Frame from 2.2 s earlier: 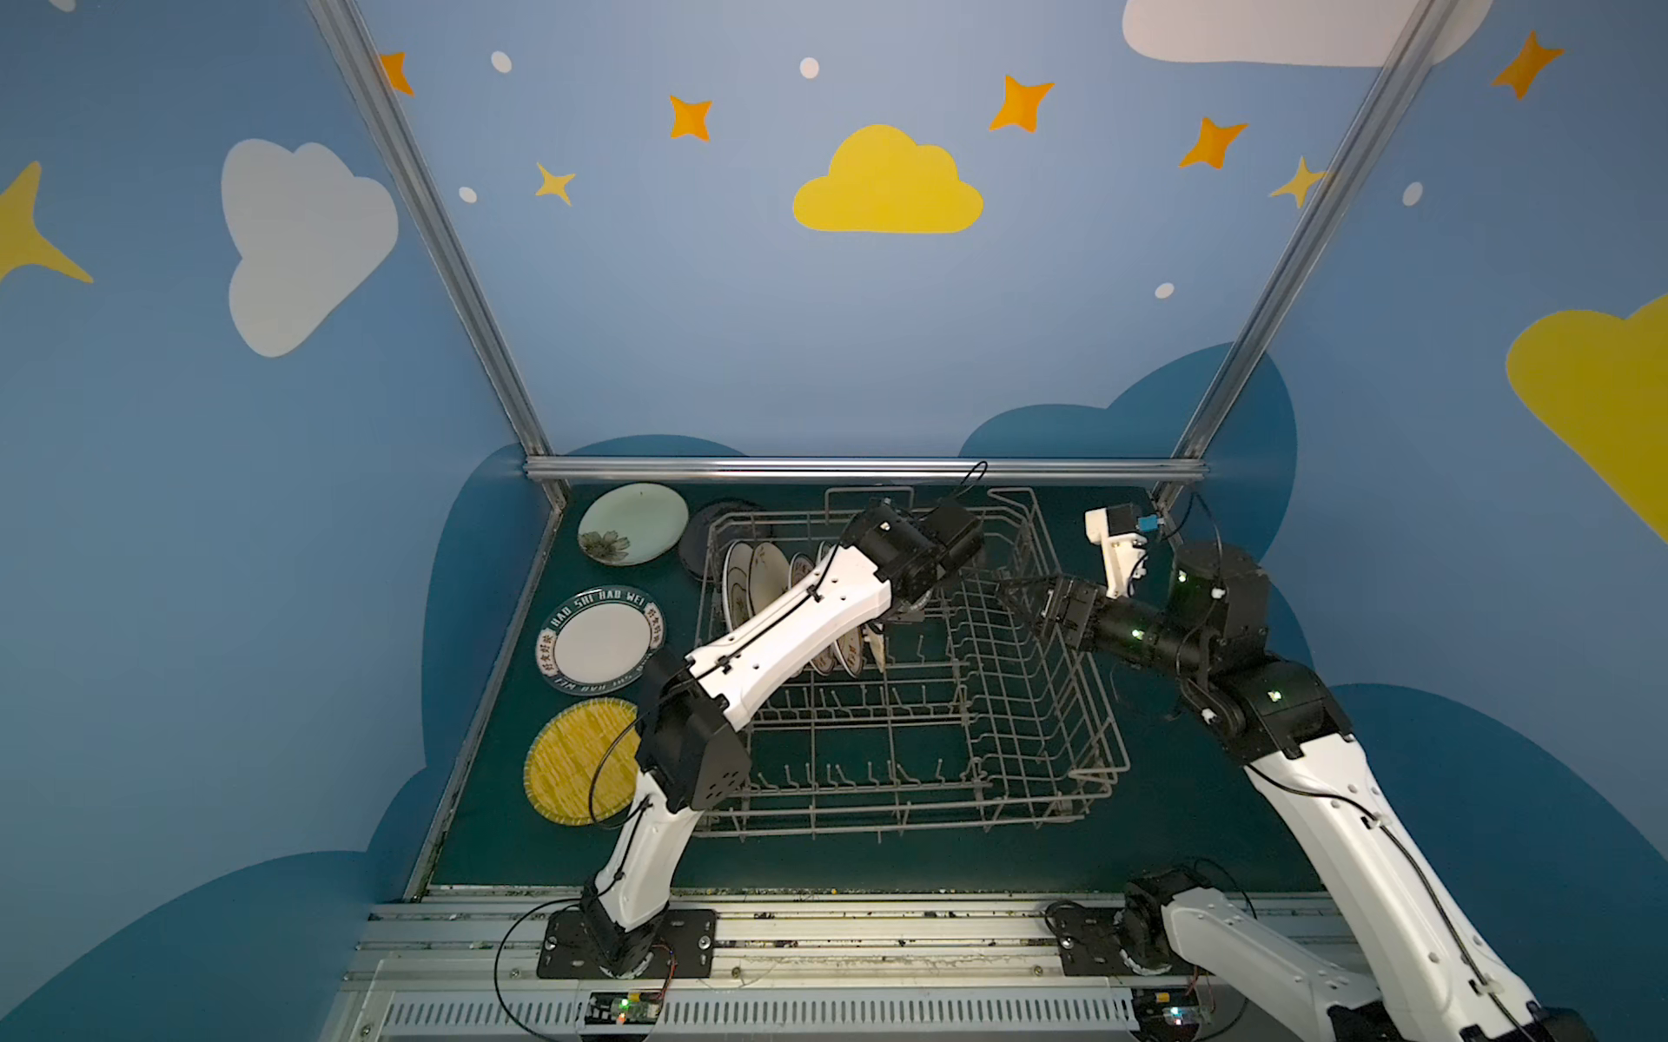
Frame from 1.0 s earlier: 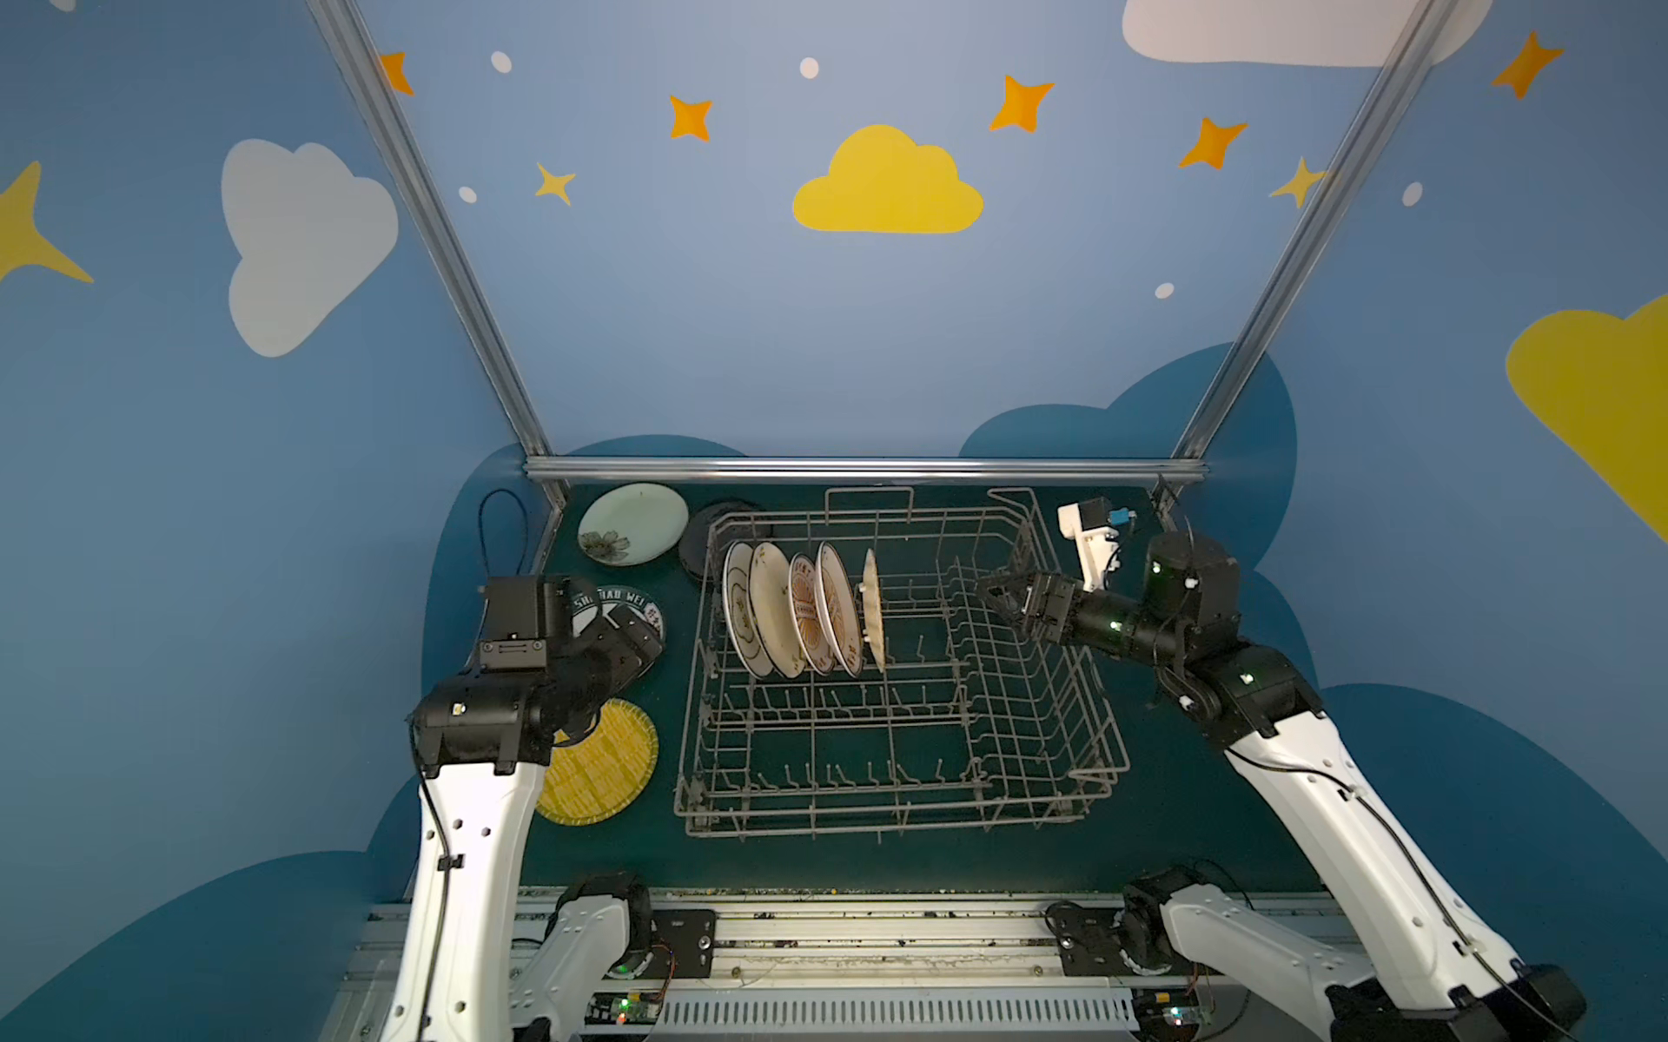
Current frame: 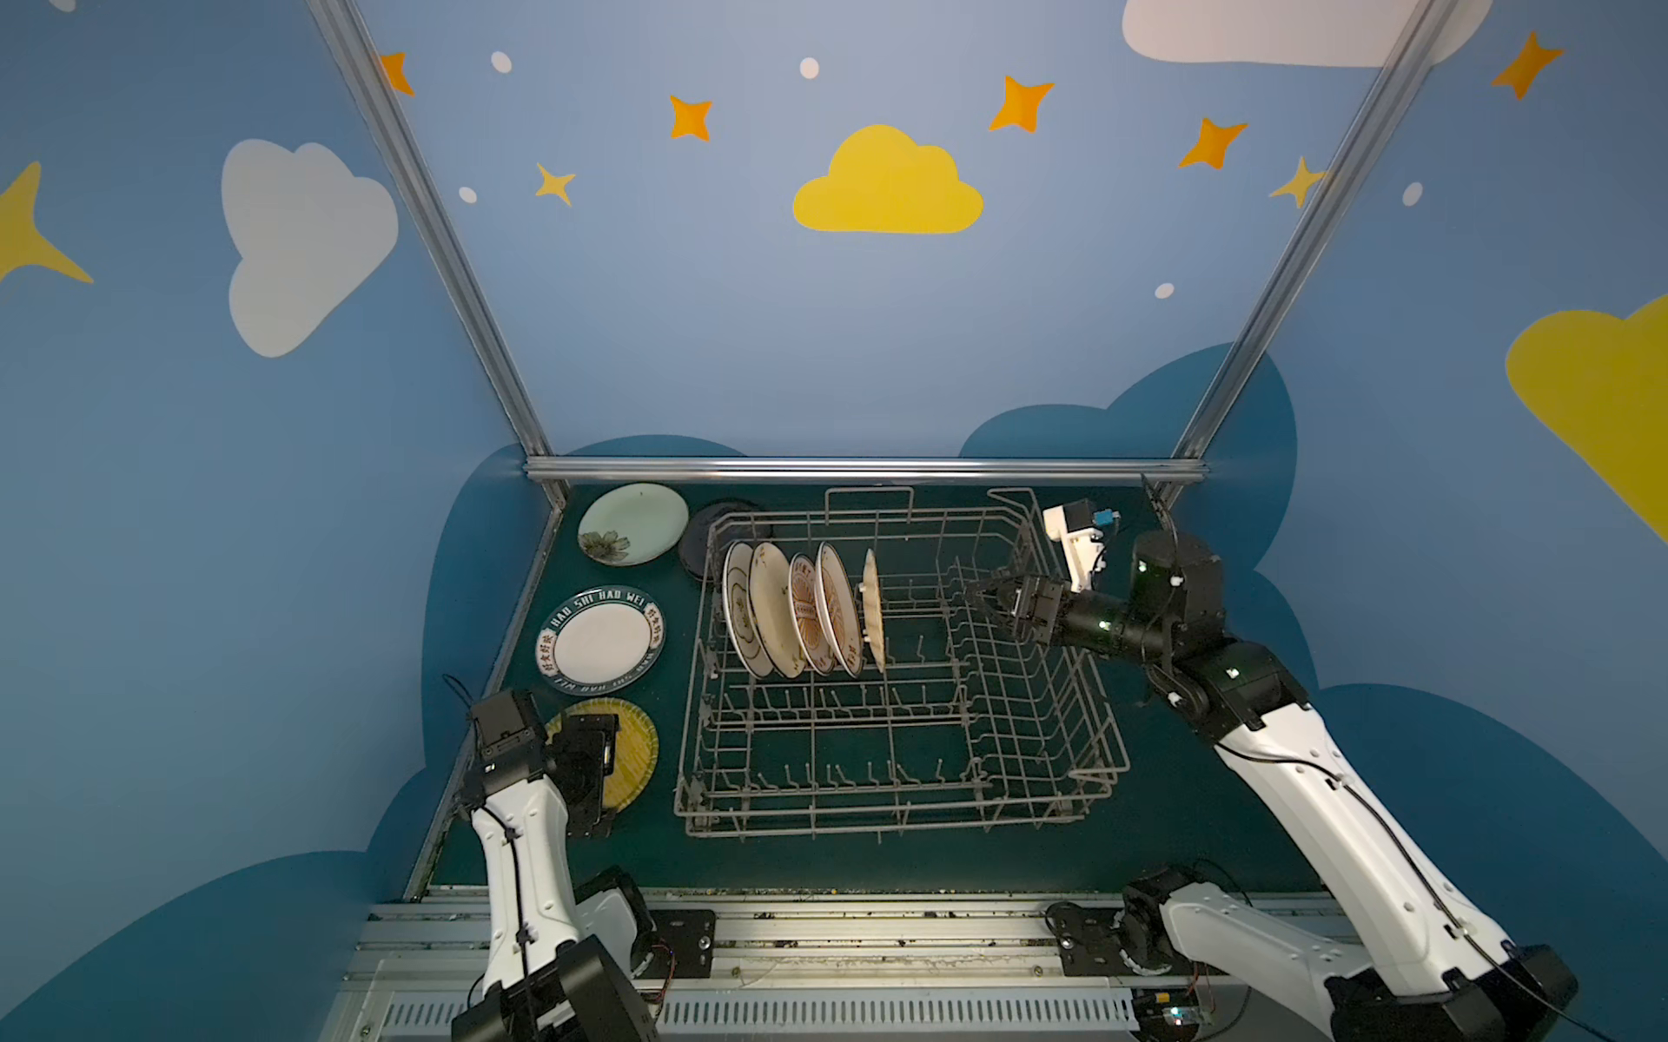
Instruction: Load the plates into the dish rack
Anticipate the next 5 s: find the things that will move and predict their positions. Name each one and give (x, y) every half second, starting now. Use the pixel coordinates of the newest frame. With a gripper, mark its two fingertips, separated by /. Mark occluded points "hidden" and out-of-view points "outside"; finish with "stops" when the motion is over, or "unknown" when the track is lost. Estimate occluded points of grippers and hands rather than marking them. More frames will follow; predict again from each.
yellow woven-pattern plate: (592, 761) (592, 761) (592, 761) (592, 761) (601, 759) (629, 755) (653, 745) (670, 727) (681, 717) (687, 707) (684, 699)
left gripper: (615, 737)/(610, 716) (600, 738)/(601, 707) (576, 727)/(586, 690) (560, 723)/(581, 690) (568, 723)/(586, 694) (587, 718)/(597, 688) (605, 716)/(611, 689) (622, 713)/(629, 696) stops

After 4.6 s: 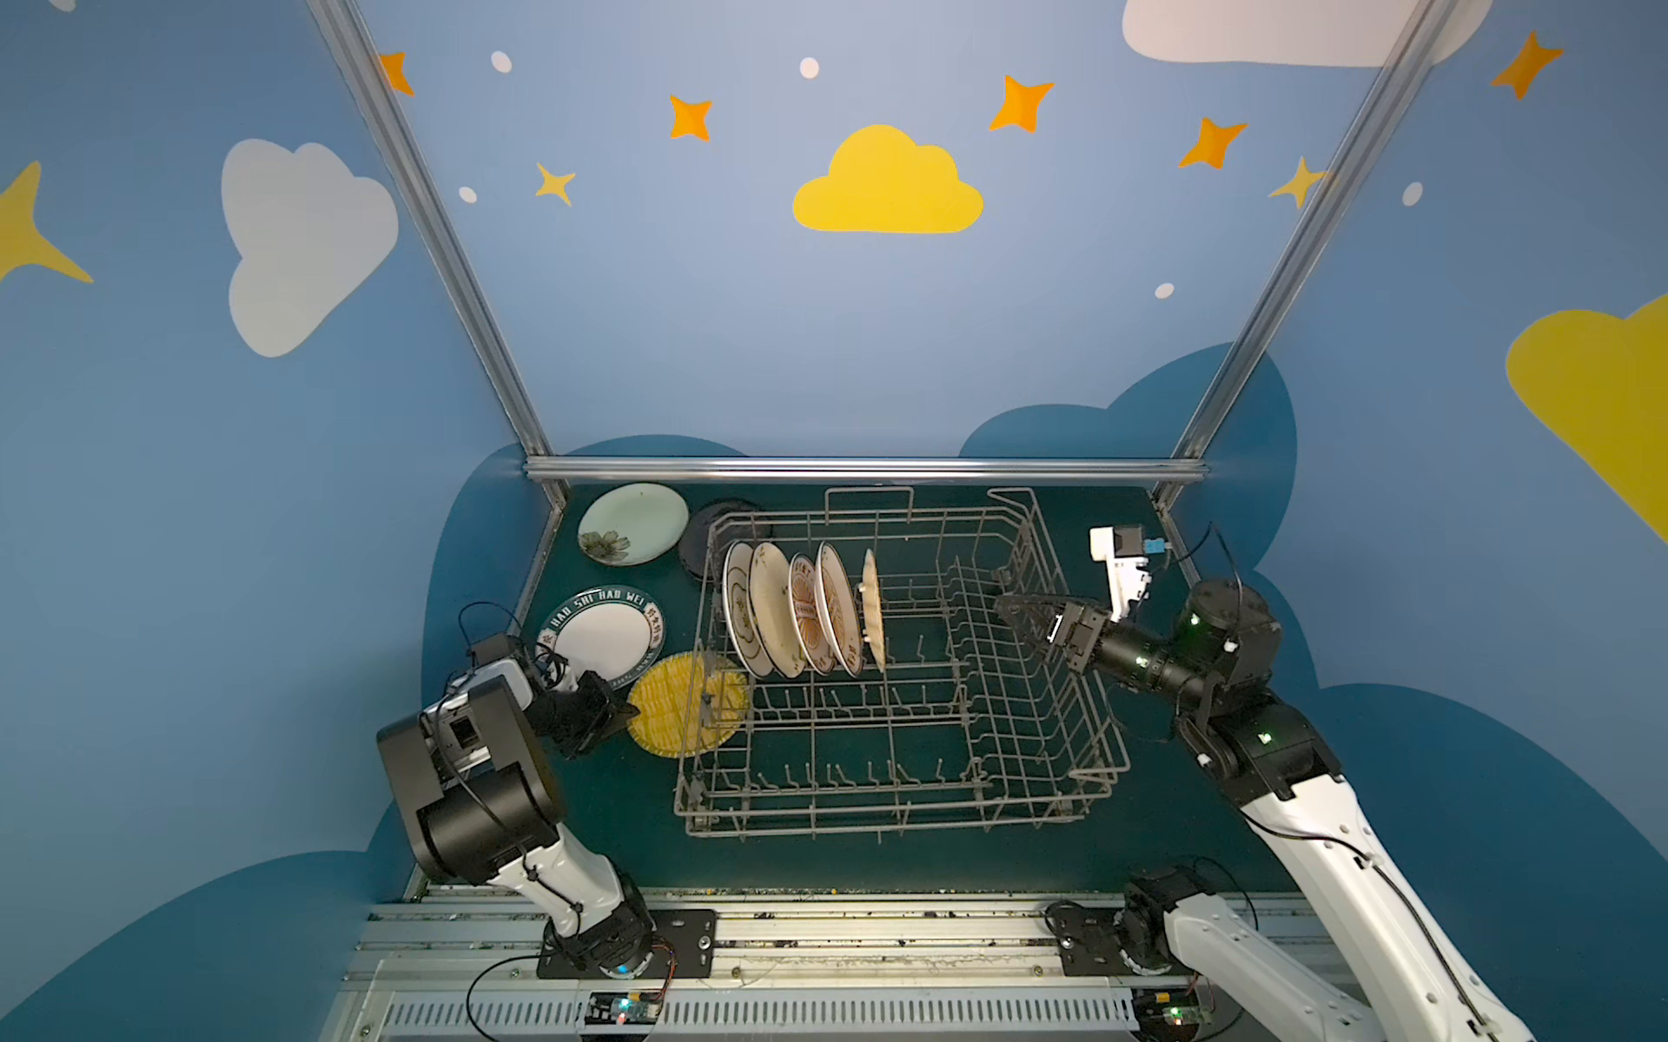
yellow woven-pattern plate: (688, 703) (683, 698) (652, 696) (621, 683) (582, 638) (557, 546) (662, 507) (769, 508) (795, 508) (786, 505) (782, 514)
left gripper: (639, 714)/(639, 706) (633, 709)/(633, 701) (605, 698)/(605, 690) (588, 686)/(588, 678) (565, 650)/(563, 640) (539, 568)/(536, 557) (628, 522)/(625, 511) (733, 512)/(731, 502) (764, 512)/(762, 501) (753, 513)/(751, 502) (751, 519)/(748, 505)
right gripper: (996, 597)/(1001, 620) (996, 594)/(1001, 617) (996, 586)/(1001, 610) (992, 576)/(997, 601) (979, 565)/(986, 592) (960, 547)/(969, 587) (892, 574)/(914, 613) (839, 566)/(849, 601) (820, 539)/(813, 571) (806, 539)/(798, 561) (797, 550)/(793, 562)

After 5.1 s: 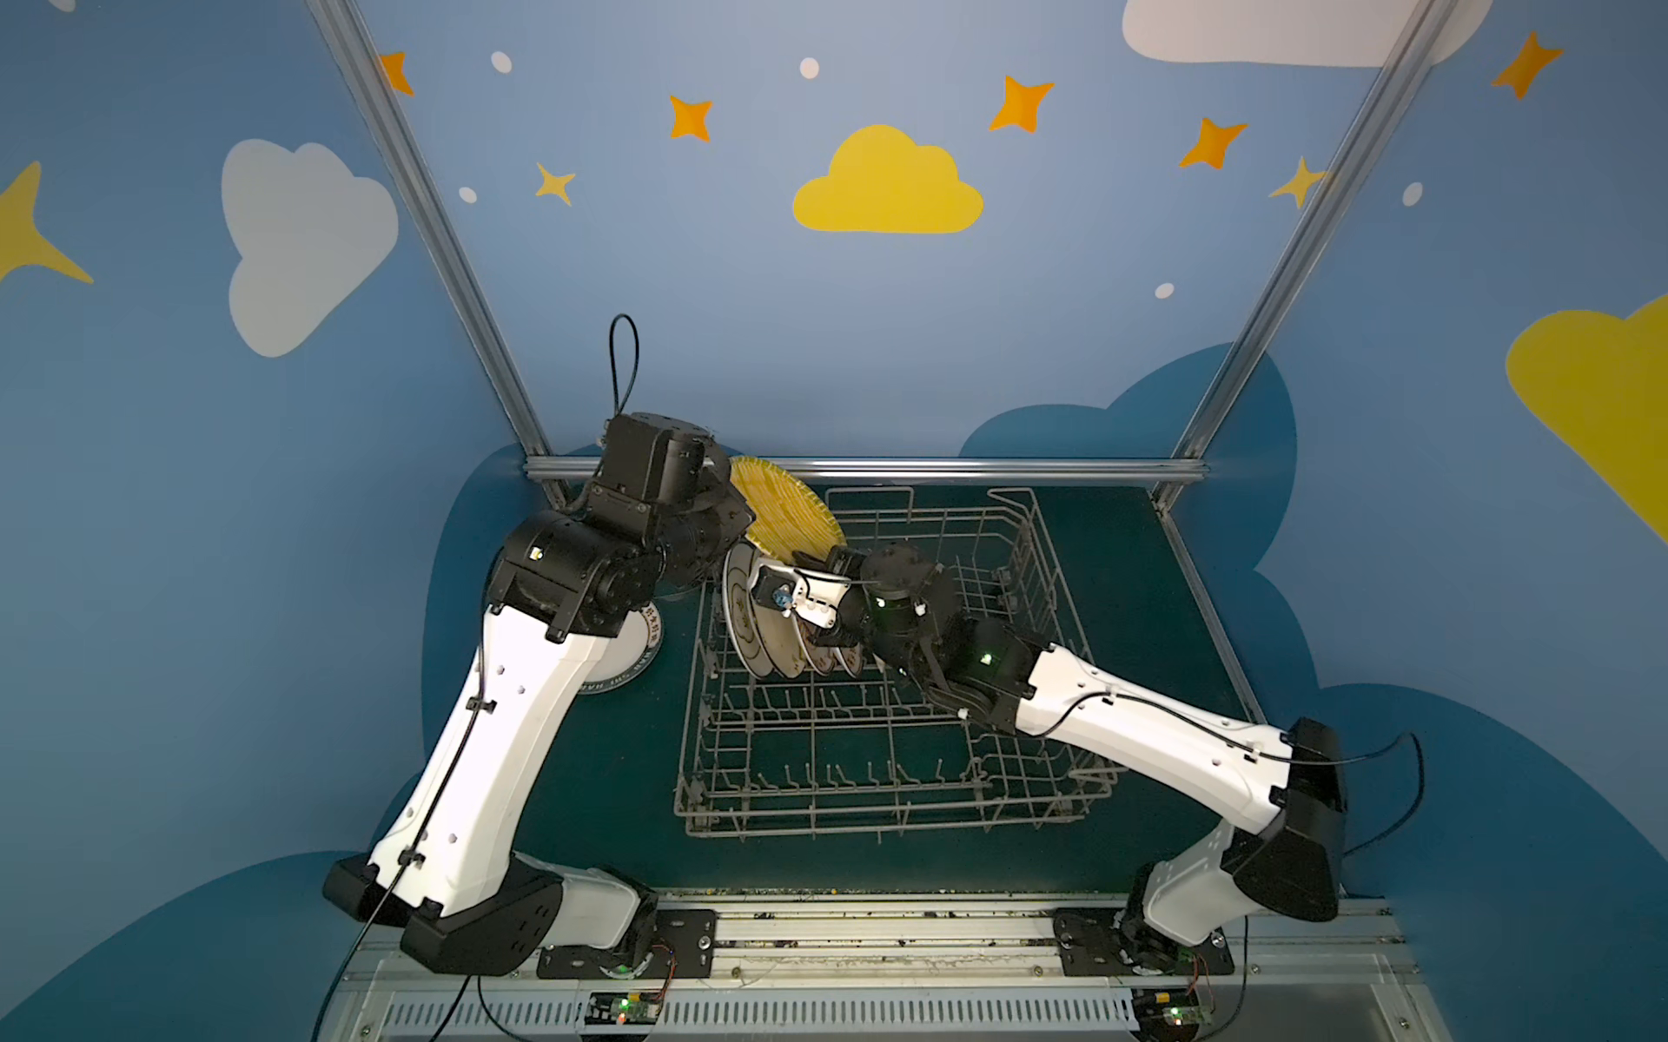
yellow woven-pattern plate: (782, 516) (779, 521) (808, 482) (933, 461) (929, 526) (914, 569) (910, 581) (910, 594) stops
left gripper: (751, 521)/(748, 505) (735, 511)/(730, 485) (701, 531)/(704, 469) (730, 612)/(751, 552) (732, 627)/(753, 571) stops
right gripper: (795, 552)/(792, 563) (795, 555)/(792, 563) (821, 511)/(813, 518) (941, 503)/(930, 505) (935, 546)/(925, 548) (919, 569)/(909, 571) (915, 576)/(902, 578) (915, 586)/(902, 589) stops

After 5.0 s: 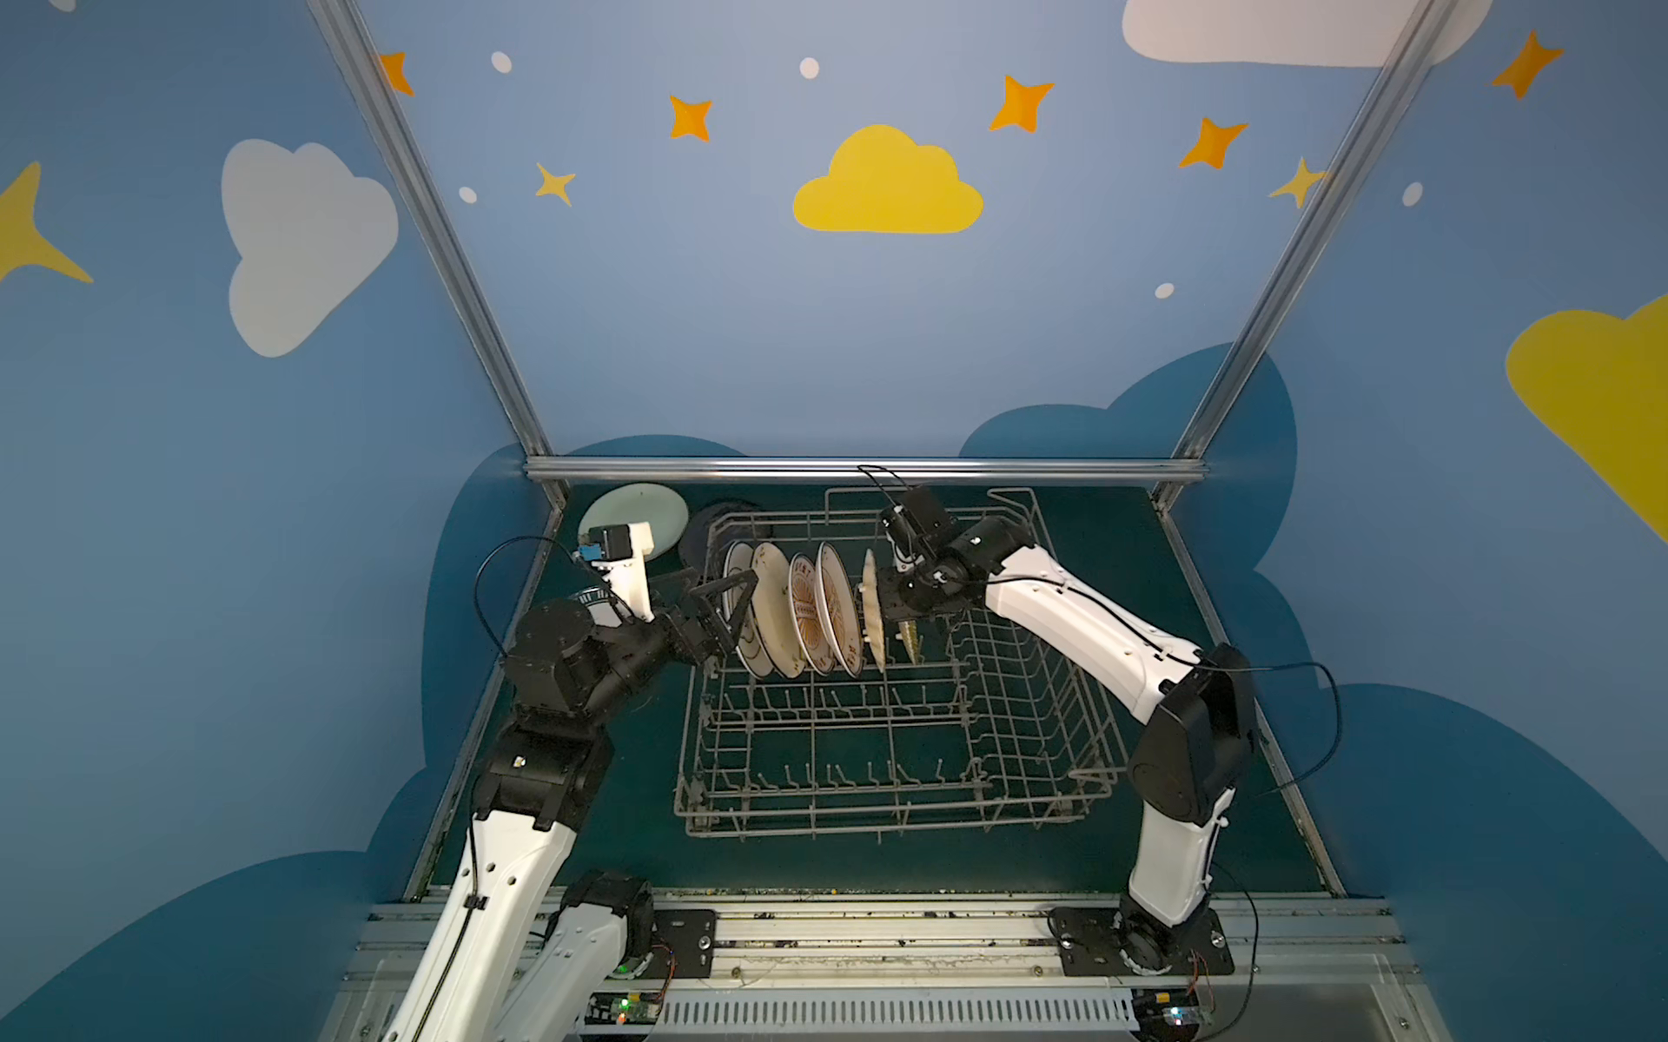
left gripper: (735, 630)/(756, 576) (738, 630)/(758, 576) (738, 630)/(758, 576) (738, 630)/(758, 576) (738, 630)/(758, 576) (738, 630)/(758, 576) (738, 630)/(759, 576) (740, 630)/(761, 576) (740, 630)/(761, 576) (722, 638)/(712, 589) (628, 638)/(597, 607)
right gripper: (907, 597)/(897, 599) (912, 602)/(899, 604) (912, 604)/(899, 607) (905, 605)/(892, 608) (903, 607)/(890, 610) (910, 611)/(897, 613) (913, 617)/(899, 620) (922, 617)/(898, 618) (933, 615)/(907, 610) (949, 630)/(938, 597) (936, 638)/(928, 604)

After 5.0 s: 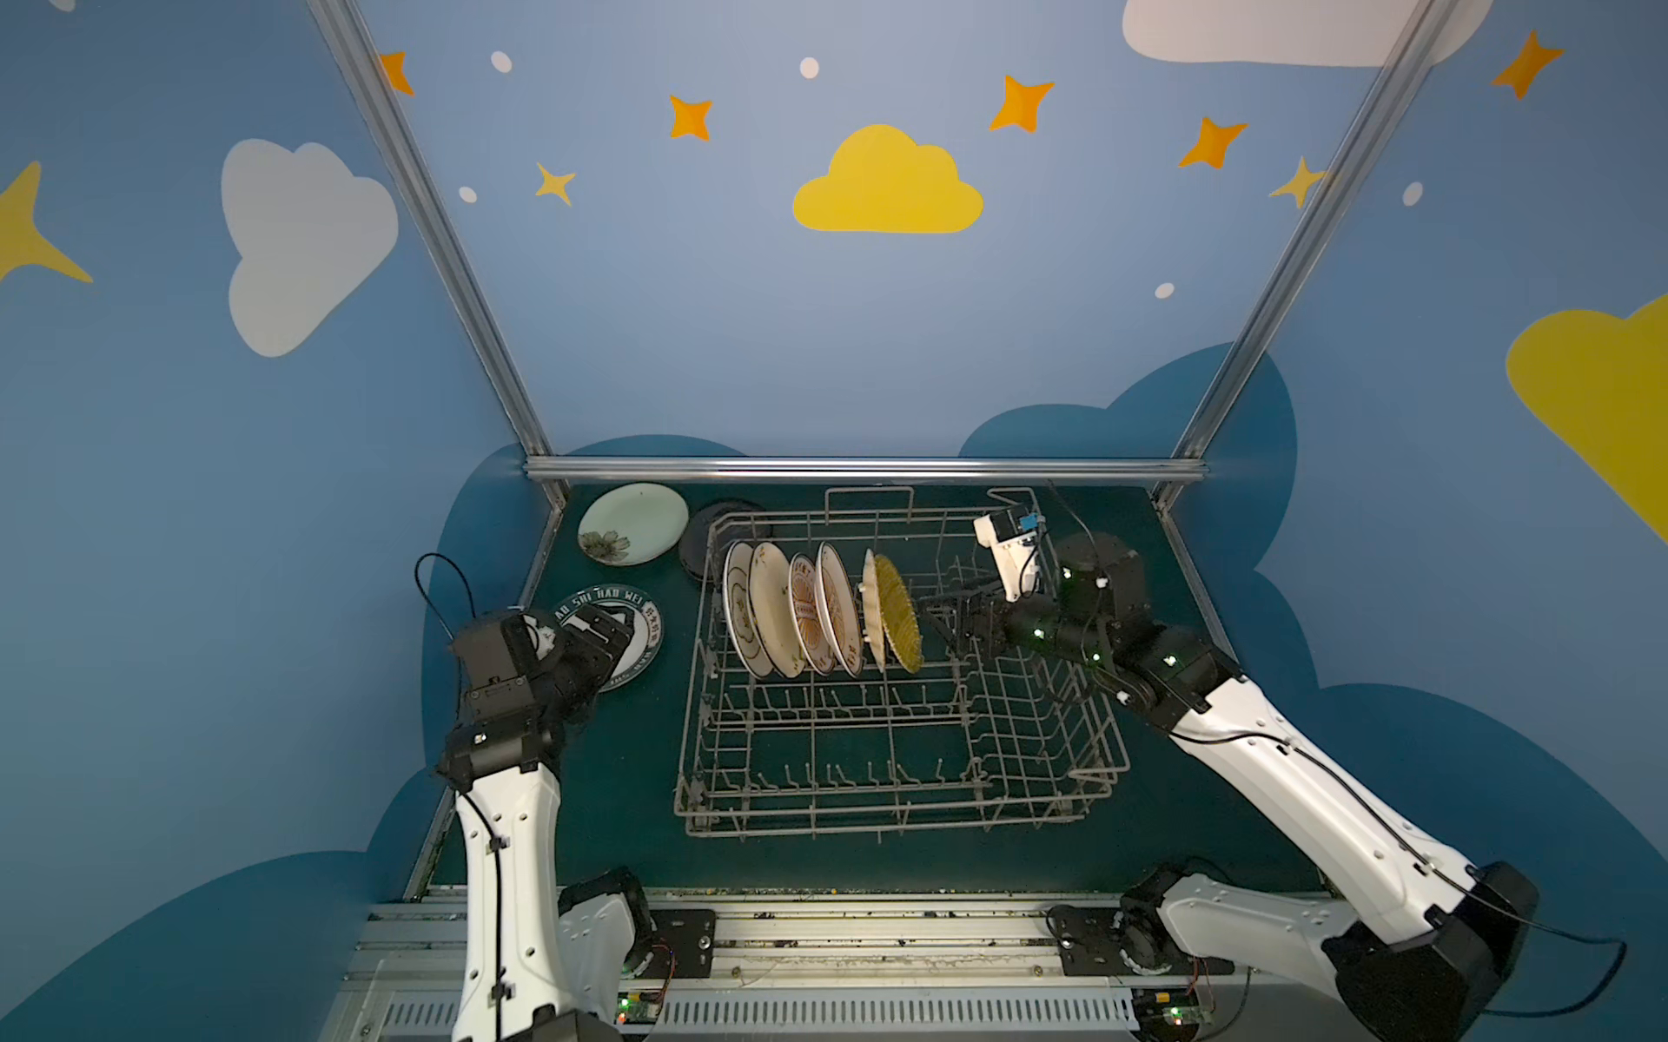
white plate with green lettered rim: (599, 638) (599, 638) (599, 638) (595, 632) (584, 649) (550, 602) (599, 479) (761, 445) (827, 467) stops
left gripper: (628, 638)/(597, 607) (594, 696)/(589, 656) (594, 690)/(592, 659) (596, 686)/(596, 670) (584, 698)/(584, 685) (550, 659)/(550, 643) (576, 537)/(573, 524) (727, 485)/(722, 472) (793, 501)/(788, 488) stops
right gripper: (936, 638)/(928, 604) (925, 646)/(917, 612) (925, 646)/(917, 612) (930, 646)/(922, 612) (930, 646)/(923, 612) (933, 636)/(925, 602) (917, 625)/(902, 589) (881, 562)/(909, 516) (837, 540)/(854, 501) (824, 539)/(830, 517) (824, 539)/(826, 525)

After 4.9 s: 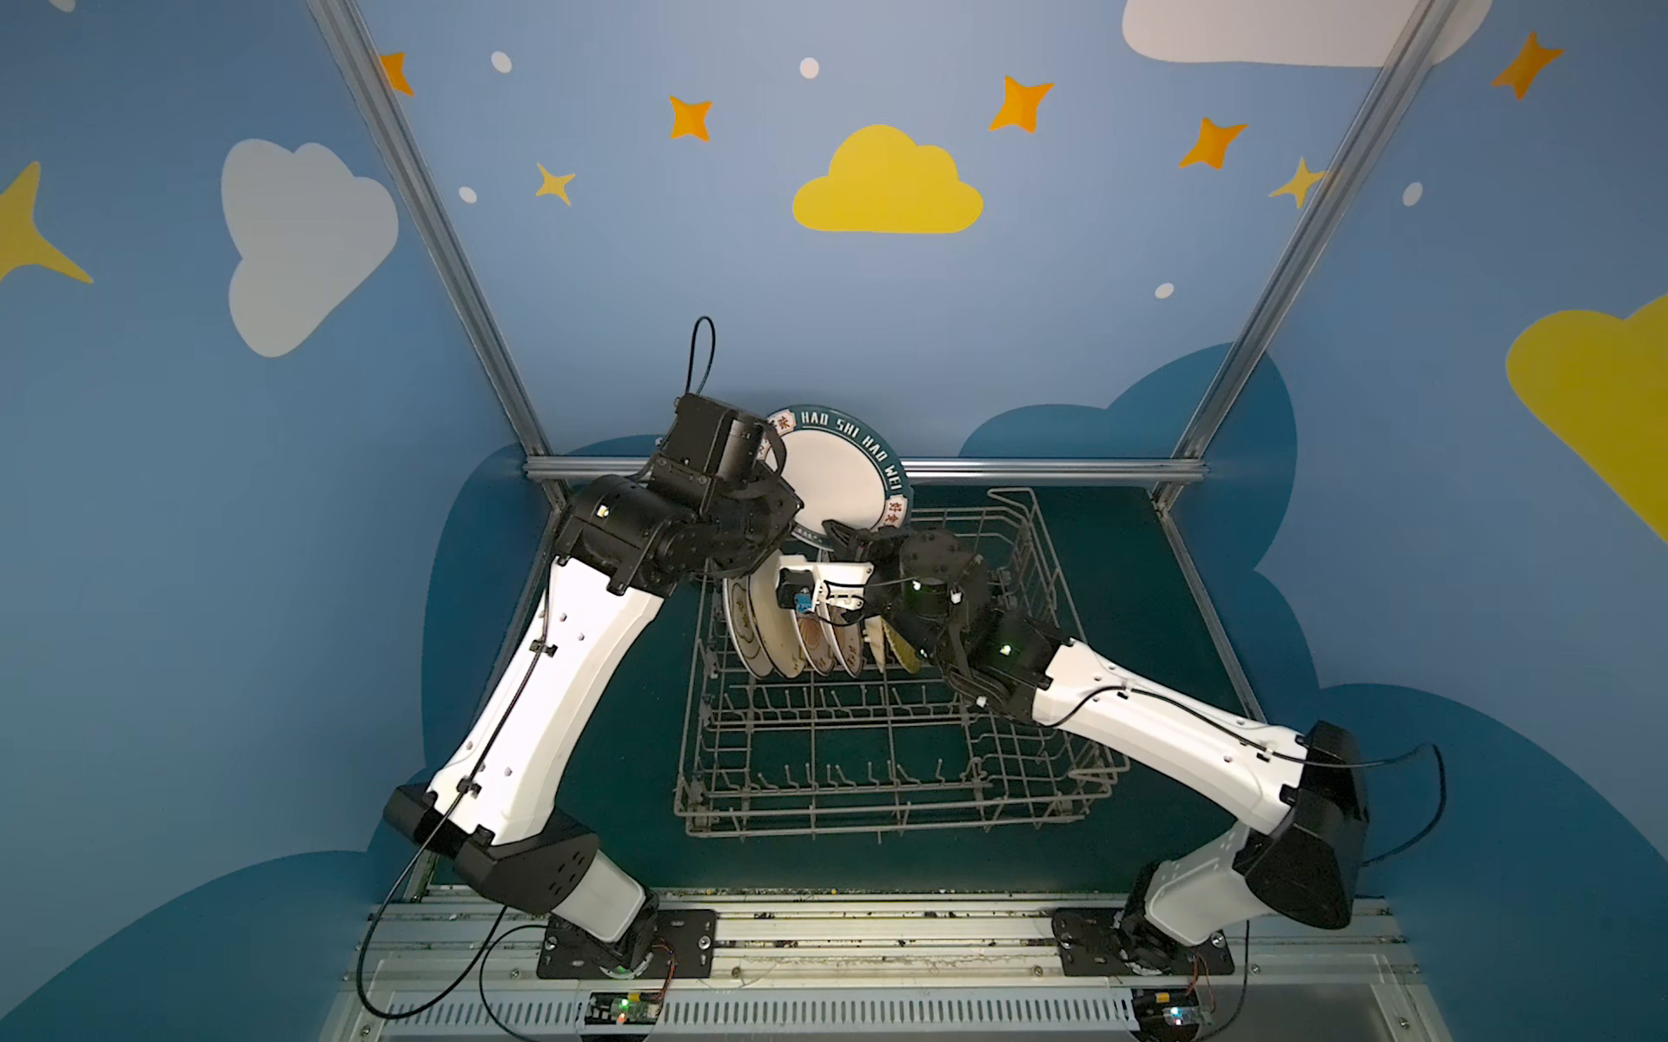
white plate with green lettered rim: (834, 477) (834, 485) (871, 451) (905, 511) (933, 564) (929, 572) (928, 586) (928, 595) stops
left gripper: (800, 508)/(795, 495) (774, 490)/(771, 453) (725, 612)/(735, 550) (729, 641)/(742, 579) (732, 664)/(748, 602) stops
right gripper: (824, 539)/(826, 524) (824, 539)/(826, 529) (868, 495)/(878, 487) (900, 533)/(912, 528) (924, 564)/(937, 561) (921, 563)/(934, 561) (920, 571)/(933, 568) (918, 581)/(931, 579) stops

